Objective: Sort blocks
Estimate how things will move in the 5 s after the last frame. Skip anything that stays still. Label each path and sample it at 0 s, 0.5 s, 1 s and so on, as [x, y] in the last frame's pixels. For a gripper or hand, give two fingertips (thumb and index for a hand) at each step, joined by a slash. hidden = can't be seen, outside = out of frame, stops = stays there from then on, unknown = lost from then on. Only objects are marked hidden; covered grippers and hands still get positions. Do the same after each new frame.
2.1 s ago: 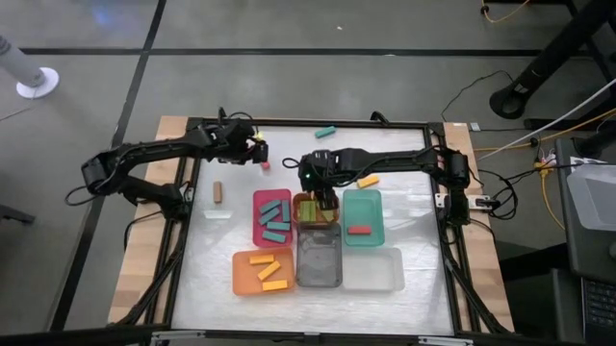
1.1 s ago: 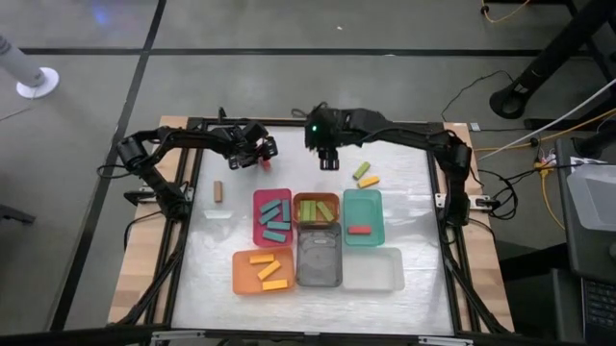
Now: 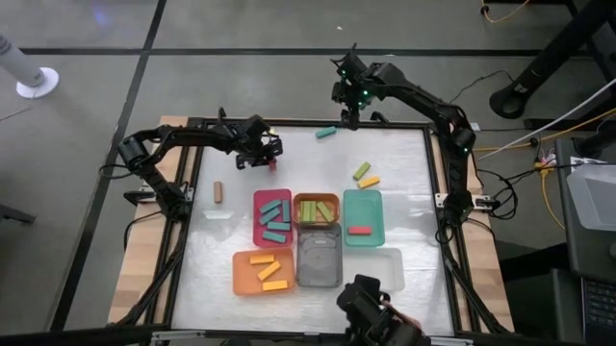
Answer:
red block: [272, 161] [301, 150] [329, 157] [353, 184] [359, 201] [353, 207] stops
human right hand: [383, 322]/[382, 301] outside outside outside outside outside outside outside [381, 344]/[387, 336] outside outside
robot's left gripper: [270, 163]/[275, 161] [302, 149]/[305, 147] [326, 162]/[328, 163] [359, 184]/[360, 188] [359, 198]/[360, 206] [356, 188]/[358, 198] [325, 153]/[329, 161] [315, 147]/[319, 153] stops
robot's right gripper: [343, 117]/[346, 105] [341, 120]/[344, 109] [348, 112]/[350, 100] [352, 102]/[358, 91] [360, 111]/[365, 101] [370, 129]/[373, 118] [363, 153]/[363, 143] [367, 170]/[363, 159] [367, 171]/[363, 161] stops

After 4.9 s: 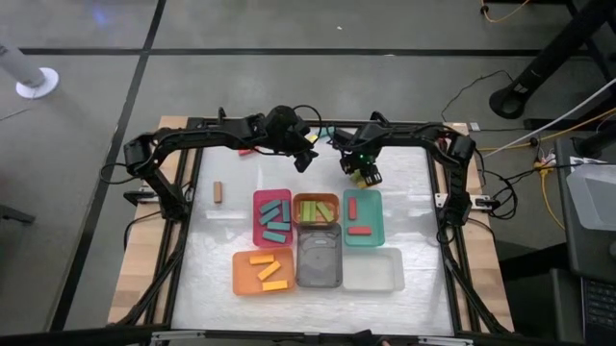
red block: [248, 150] [248, 150] [248, 150] [248, 150] [248, 150] [248, 150] [248, 150] [248, 150] [248, 150] [248, 150] [283, 159]
green block: [361, 170] [361, 170] [360, 171] [360, 172] hidden hidden [308, 211] stops
robot's left gripper: [313, 147]/[317, 154] [312, 148]/[316, 154] [312, 148]/[316, 155] [311, 145]/[315, 151] [292, 138]/[298, 142] [266, 131]/[270, 137] [257, 131]/[262, 140] [251, 138]/[256, 147] [252, 142]/[256, 151] [253, 148]/[255, 151] [282, 154]/[284, 155]
robot's right gripper: [365, 173]/[363, 166] [365, 174]/[361, 166] [362, 177]/[357, 170] [360, 176]/[357, 172] [348, 168]/[345, 163] [324, 197]/[321, 191] [314, 203]/[310, 193] [317, 197]/[314, 184] [326, 181]/[323, 167] [344, 162]/[343, 148] [353, 132]/[355, 119]

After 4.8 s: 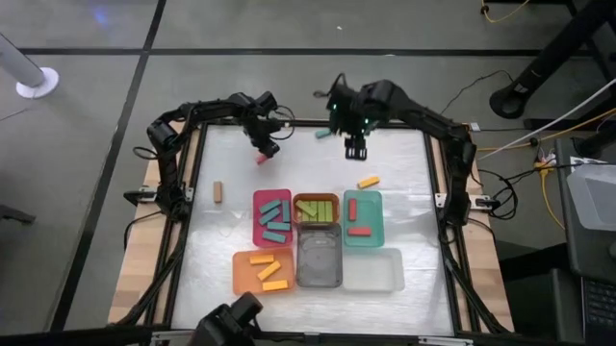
red block: [265, 157] [310, 163] [349, 186] [355, 195] [361, 203] [367, 211] stops
yellow block: [368, 182] [368, 182] [368, 182] hidden hidden hidden hidden [346, 168] [298, 174] [271, 234] [271, 253]
human right hand: outside [393, 341]/[398, 325] [416, 332]/[428, 315] outside outside outside outside outside outside outside outside
robot's left gripper: [268, 153]/[270, 156] [314, 159]/[315, 160] [354, 180]/[354, 183] [361, 204]/[361, 210] [359, 193]/[362, 205] [358, 191]/[360, 203] [352, 176]/[355, 189] [301, 135]/[306, 147] [251, 112]/[259, 123] [251, 116]/[258, 126] [220, 147]/[231, 154]
robot's right gripper: [349, 145]/[350, 132] [356, 126]/[359, 115] [366, 125]/[368, 114] [382, 152]/[384, 143] [376, 177]/[376, 168] [374, 188]/[372, 178] [370, 186]/[370, 181] [355, 171]/[355, 166] [302, 179]/[301, 172] [271, 236]/[269, 228] [269, 267]/[266, 260]

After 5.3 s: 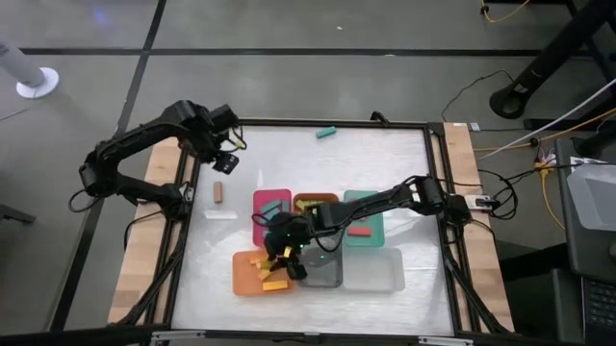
tan wooden block: [218, 192] [218, 192] [218, 192] [223, 191] [244, 182] [278, 179] [294, 211] [311, 243] [321, 264] stops
human right hand: outside outside outside outside [343, 341]/[349, 331] [377, 326]/[386, 307] [377, 322]/[389, 306] [377, 318]/[393, 305] [370, 315]/[384, 299] [355, 312]/[361, 291] [344, 312]/[348, 293]
robot's left gripper: [210, 162]/[221, 168] [210, 182]/[221, 187] [213, 190]/[225, 193] [219, 191]/[224, 192] [244, 181]/[248, 181] [283, 177]/[284, 178] [299, 215]/[298, 219] [313, 237]/[314, 241] [315, 235]/[317, 241] [317, 218]/[318, 223] [303, 203]/[304, 209]
robot's right gripper: [270, 270]/[267, 263] [269, 269]/[265, 257] [276, 250]/[273, 237] [293, 178]/[292, 164] [317, 137]/[317, 125] [334, 119]/[335, 109] [347, 101]/[350, 91] [340, 106]/[342, 97] [336, 111]/[337, 102] [324, 127]/[322, 116] [326, 135]/[324, 125]

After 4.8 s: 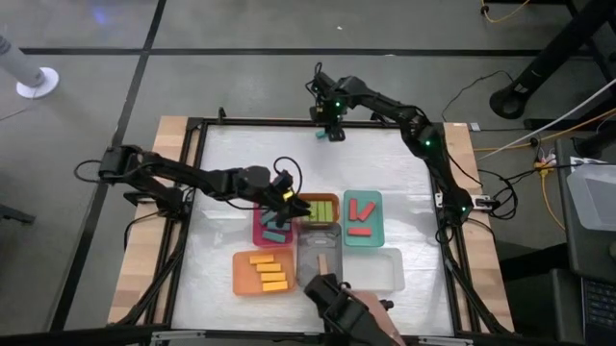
human right hand: [346, 310]/[350, 291] [341, 317]/[347, 299] [340, 333]/[349, 320] outside outside outside outside [313, 339]/[331, 329] [313, 337]/[332, 328] [314, 335]/[333, 328] [316, 334]/[336, 332]
robot's left gripper: [311, 207]/[312, 213] [296, 195]/[297, 201] [293, 182]/[295, 188] stops
robot's right gripper: [326, 133]/[324, 123] [325, 137]/[324, 127] [313, 130]/[320, 122] [316, 124]/[317, 123] [320, 128]/[320, 127] [320, 130]/[321, 130] [321, 137]/[322, 137] [321, 136]/[321, 136] [318, 131]/[318, 131] [322, 129]/[323, 129] [316, 135]/[316, 135]

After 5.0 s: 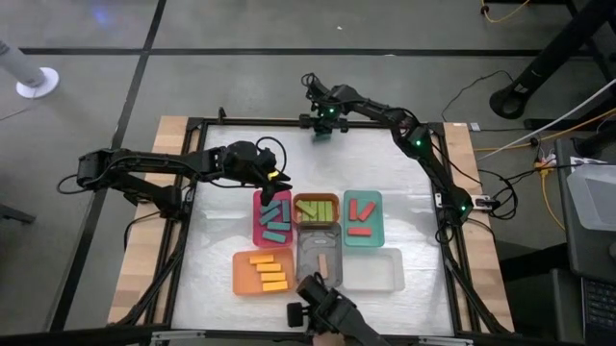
teal block: [321, 137] [321, 143] [320, 148] [320, 148] [320, 149] [321, 151] [312, 152] [294, 172] [279, 197] [266, 221] [265, 223]
human right hand: [316, 334]/[336, 332] outside outside [329, 332]/[334, 313] [330, 330]/[335, 313] [333, 335]/[339, 321] [324, 343]/[328, 332] outside outside outside outside
robot's left gripper: [290, 179]/[292, 186] [290, 179]/[292, 186] [290, 179]/[292, 186] [290, 179]/[292, 186] [290, 179]/[292, 186] [290, 179]/[292, 186] [267, 171]/[267, 180] [229, 173]/[228, 181] [244, 183]/[243, 191] [249, 188]/[248, 196] [248, 189]/[248, 197]
robot's right gripper: [316, 135]/[316, 135] [315, 147]/[315, 147] [307, 141]/[307, 141] [309, 146]/[311, 140] [318, 154]/[317, 144] [322, 158]/[321, 152] [314, 157]/[313, 152] [297, 175]/[295, 170] [272, 215]/[269, 208] [267, 217]/[262, 205] [287, 190]/[286, 175]

